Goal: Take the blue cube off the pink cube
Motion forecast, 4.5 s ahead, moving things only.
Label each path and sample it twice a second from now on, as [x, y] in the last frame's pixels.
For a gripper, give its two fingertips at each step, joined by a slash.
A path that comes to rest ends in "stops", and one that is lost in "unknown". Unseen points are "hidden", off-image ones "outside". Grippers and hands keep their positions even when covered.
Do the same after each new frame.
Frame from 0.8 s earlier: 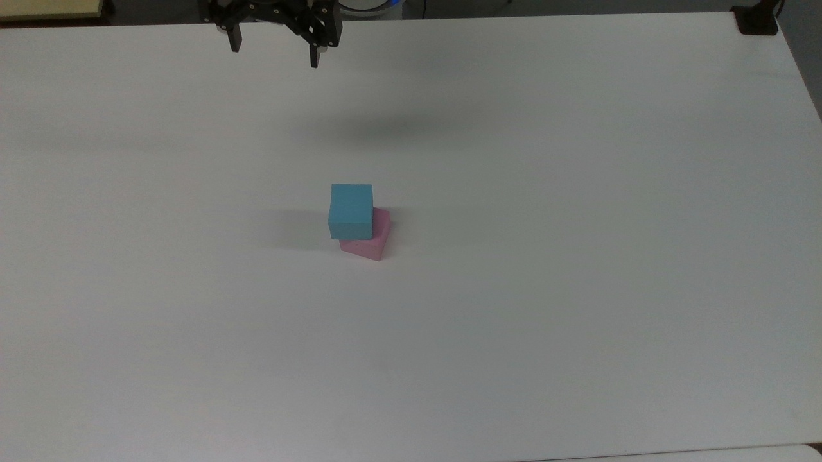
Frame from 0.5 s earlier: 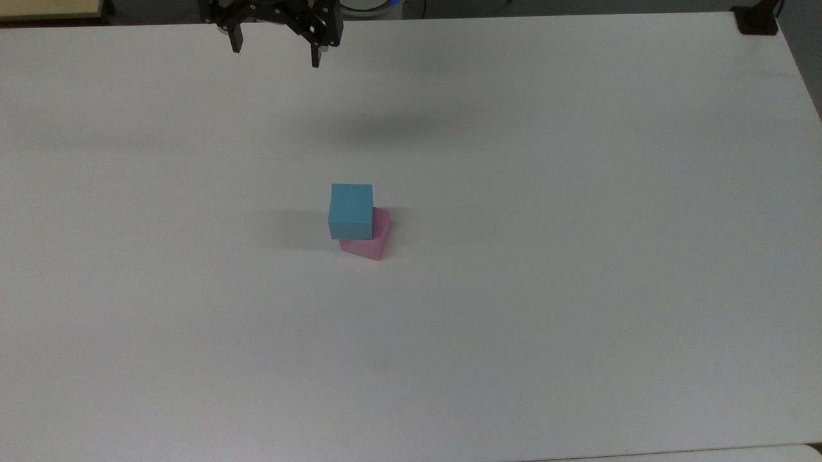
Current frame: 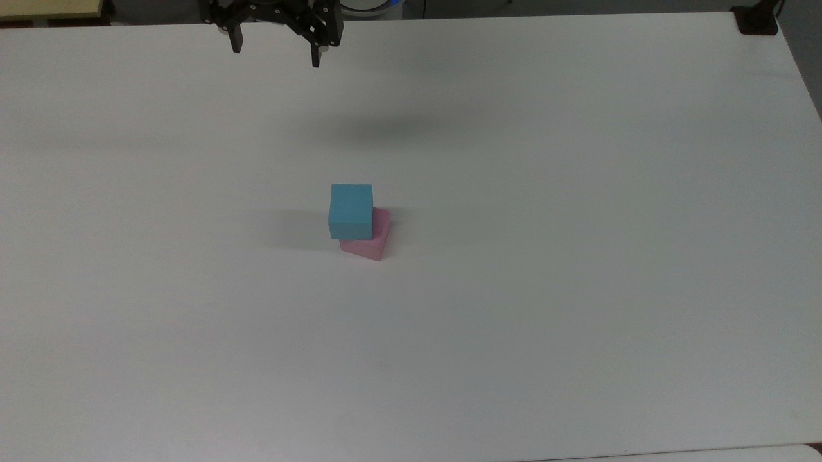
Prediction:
blue cube: [351, 212] [351, 212] [351, 212] [351, 212] [351, 212] [351, 212] [350, 211] [290, 208] [235, 222] [232, 223]
black two-finger gripper: [236, 51]/[316, 67] [244, 68]/[321, 82] [279, 130]/[351, 138] [318, 189]/[386, 194] [327, 207]/[394, 211] [318, 208]/[385, 212] [324, 210]/[374, 214] [269, 208]/[313, 211] [212, 222]/[258, 222] [213, 199]/[280, 198]

